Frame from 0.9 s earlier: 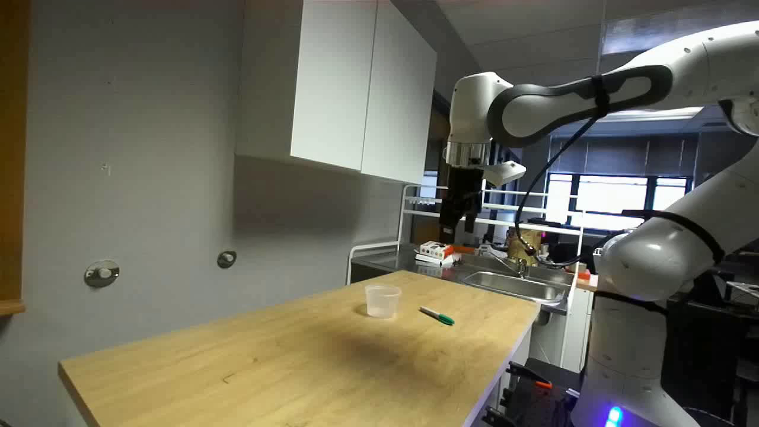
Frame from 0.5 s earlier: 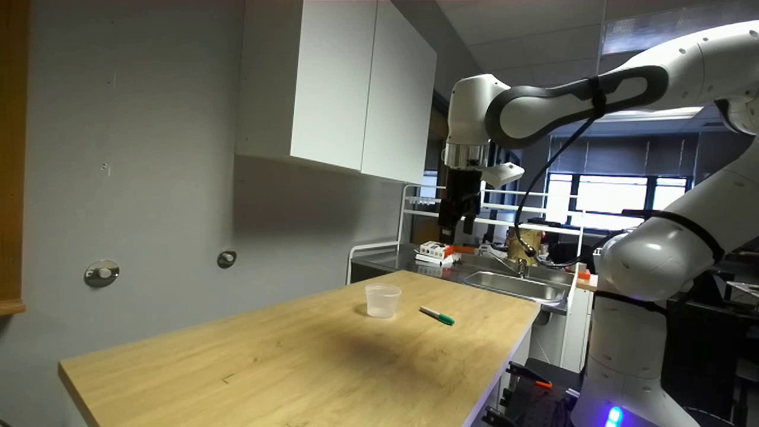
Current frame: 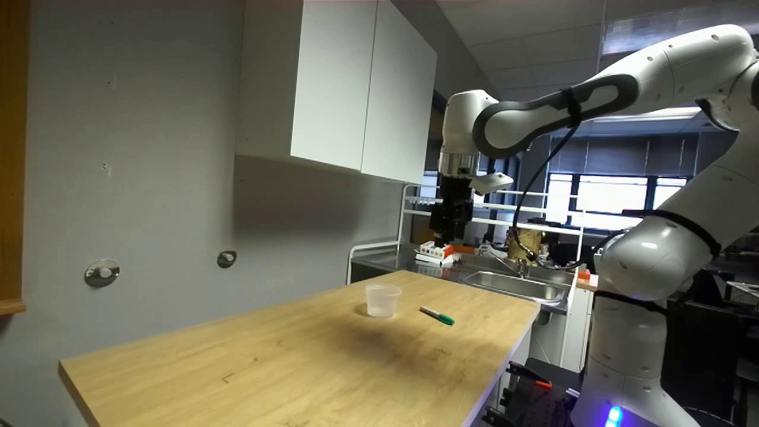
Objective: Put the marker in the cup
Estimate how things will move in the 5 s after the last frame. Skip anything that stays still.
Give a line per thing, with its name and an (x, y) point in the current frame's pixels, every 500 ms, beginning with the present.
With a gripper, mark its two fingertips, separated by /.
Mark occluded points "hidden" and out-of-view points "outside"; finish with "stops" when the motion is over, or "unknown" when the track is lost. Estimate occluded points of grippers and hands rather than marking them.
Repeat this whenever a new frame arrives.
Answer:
green-capped marker: (436, 316) (436, 316) (436, 316) (436, 316) (436, 316) (436, 316) (443, 313) (441, 296) (426, 260) (407, 234) (398, 237)
gripper: (458, 237)/(439, 244) (450, 246)/(432, 250) (446, 263)/(431, 268) (442, 283)/(428, 287) (436, 302)/(422, 306) (436, 313)/(426, 315) (435, 312)/(432, 312) (435, 300)/(432, 300) (423, 251)/(418, 250) (407, 223)/(401, 222) (402, 233)/(397, 233)

